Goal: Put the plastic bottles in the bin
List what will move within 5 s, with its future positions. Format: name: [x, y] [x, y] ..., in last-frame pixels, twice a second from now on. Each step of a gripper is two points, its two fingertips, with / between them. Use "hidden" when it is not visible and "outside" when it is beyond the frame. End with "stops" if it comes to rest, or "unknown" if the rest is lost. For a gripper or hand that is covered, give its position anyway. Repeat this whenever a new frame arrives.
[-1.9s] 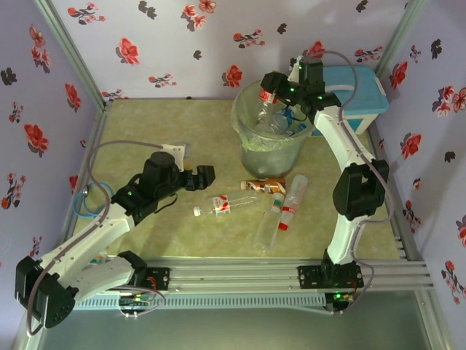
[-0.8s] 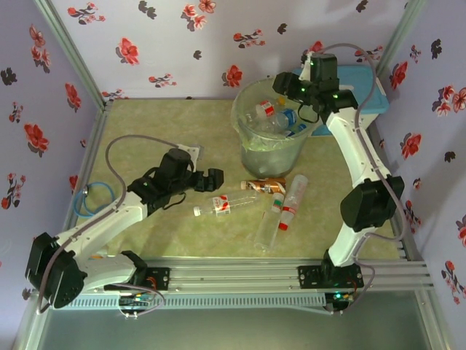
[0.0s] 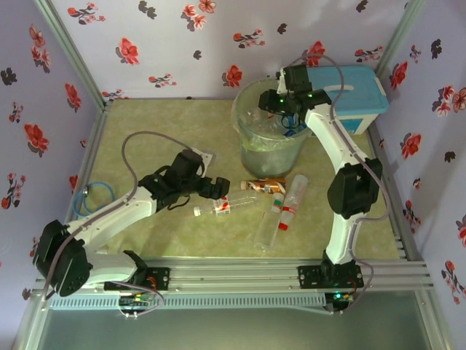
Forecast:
clear bottle with white cap and red-white label: [227, 204] [227, 204] [229, 206] [229, 205] [225, 193] [227, 172] [231, 150] [236, 128] [249, 102] [270, 75] [293, 77]
left gripper: [226, 193]/[226, 182] [228, 210]/[232, 197] [231, 220]/[230, 203] [227, 218]/[223, 203] [223, 208]/[217, 193] [225, 190]/[217, 174] [231, 170]/[219, 154] [236, 150]/[221, 134] [234, 148]/[214, 133] [230, 152]/[207, 139] [236, 143]/[224, 133]
right gripper: [260, 106]/[264, 94] [289, 110]/[294, 97] [301, 122]/[307, 108] [301, 123]/[307, 109] [299, 120]/[304, 106] [285, 116]/[292, 104] [267, 112]/[275, 103] [249, 108]/[259, 102] [258, 86]/[268, 84] [279, 59]/[290, 61] [288, 67]/[301, 67]

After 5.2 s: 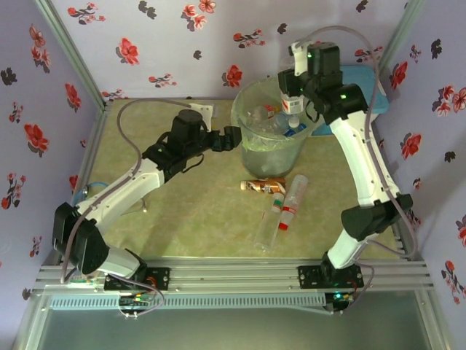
clear bottle with red label and yellow cap: [264, 113] [261, 112] [261, 112] [261, 113] [262, 113] [264, 114] [266, 115] [262, 115] [255, 114] stops
clear bottle with white cap and red-white label: [291, 90] [290, 105] [286, 106] [284, 107] [281, 110] [280, 112] [282, 114] [273, 116] [264, 114] [261, 112] [260, 112]
bin with green liner: [275, 127] [275, 127] [274, 127] [274, 127] [274, 127] [274, 128] [276, 128] [273, 128] [266, 127] stops
left gripper: [240, 138]/[237, 129] [245, 132]/[242, 125] [245, 130]/[242, 123] [245, 129]/[242, 122] [245, 129]/[242, 122] [245, 129]/[242, 122] [245, 129]/[242, 122] [239, 131]/[236, 124] [224, 130]/[220, 121] [221, 129]/[218, 120] [226, 125]/[222, 116]
right gripper: [281, 83]/[295, 79] [275, 95]/[288, 87] [268, 96]/[281, 87] [264, 96]/[276, 87] [261, 97]/[273, 88] [259, 97]/[271, 89] [263, 99]/[273, 89] [256, 100]/[264, 90] [243, 97]/[249, 85] [282, 108]/[287, 94] [303, 142]/[311, 128]

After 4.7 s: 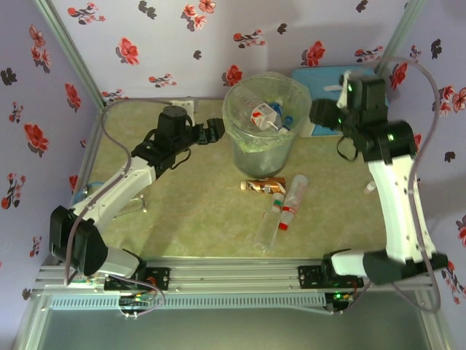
clear bottle with red cap: [293, 201] [293, 201] [293, 201] [295, 202] [298, 204] [316, 168] [319, 102] [306, 93] [290, 99] [280, 103] [278, 103]
left gripper: [224, 130]/[221, 121] [227, 122]/[223, 113] [231, 118]/[226, 109] [235, 119]/[231, 111] [236, 119]/[232, 111] stops
right gripper: [311, 117]/[316, 102] [298, 159]/[308, 145] [288, 193]/[301, 182] [288, 196]/[303, 191] [291, 196]/[305, 198] [307, 164]/[323, 165] [309, 105]/[326, 103] [298, 91]/[312, 86] [285, 89]/[295, 81] [276, 89]/[282, 78] [271, 91]/[277, 79]

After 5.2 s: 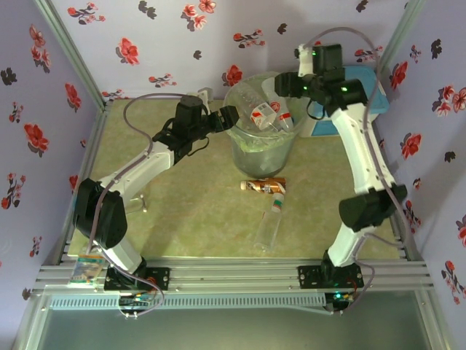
brown coffee bottle: [264, 186] [264, 186] [264, 186] [264, 186] [263, 186] [262, 187] [261, 188] [256, 179] [254, 166] [265, 141] [275, 117]
right gripper: [276, 89]/[281, 76] [291, 143]/[296, 129] [268, 187]/[271, 173] [255, 202]/[257, 184] [254, 201]/[256, 184] [254, 197]/[258, 182] [255, 195]/[259, 182] [253, 188]/[259, 174] [253, 174]/[261, 161] [261, 148]/[271, 138] [269, 122]/[281, 114]

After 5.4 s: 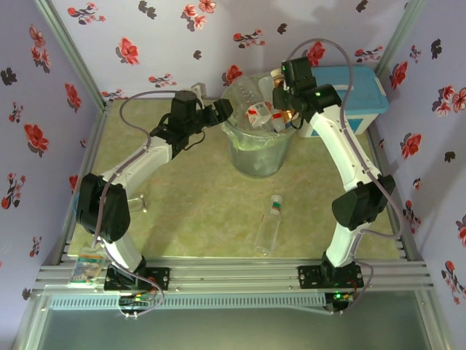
clear bottle with green neck band: [269, 227] [269, 227] [269, 227] [269, 227] [269, 227] [269, 227] [269, 227] [269, 227] [276, 219] [288, 206] [289, 146]
right gripper: [275, 101]/[290, 95] [272, 96]/[286, 87] [277, 100]/[290, 90] [282, 101]/[292, 88] [298, 142]/[305, 127] [280, 190]/[289, 178] [263, 209]/[278, 202] [261, 208]/[278, 207] [269, 200]/[285, 201] [280, 187]/[295, 187] [276, 129]/[291, 120]

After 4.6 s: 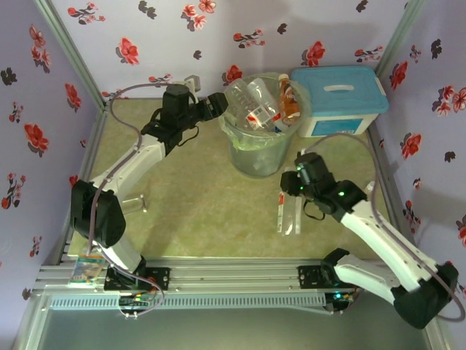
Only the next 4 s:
clear bottle with white cap and red-white label: [251, 109] [250, 109] [251, 109] [252, 109] [257, 108] [261, 107] stops
clear bottle with green neck band: [290, 203] [288, 132] [270, 119] [253, 106] [249, 106] [248, 111] [245, 113] stops
left gripper: [227, 104]/[224, 96] [225, 109]/[221, 101] [226, 111]/[221, 102] [226, 112]/[222, 104] [226, 113]/[222, 104] [226, 112]/[222, 103] [226, 112]/[222, 103] [222, 110]/[217, 100] [218, 115]/[213, 106]
right gripper: [282, 184]/[297, 184] [274, 115]/[290, 104] [256, 104]/[271, 94] [238, 93]/[253, 83] [234, 95]/[248, 85] [235, 97]/[246, 85] [272, 86]/[278, 73] [290, 88]/[295, 75] [285, 94]/[290, 81]

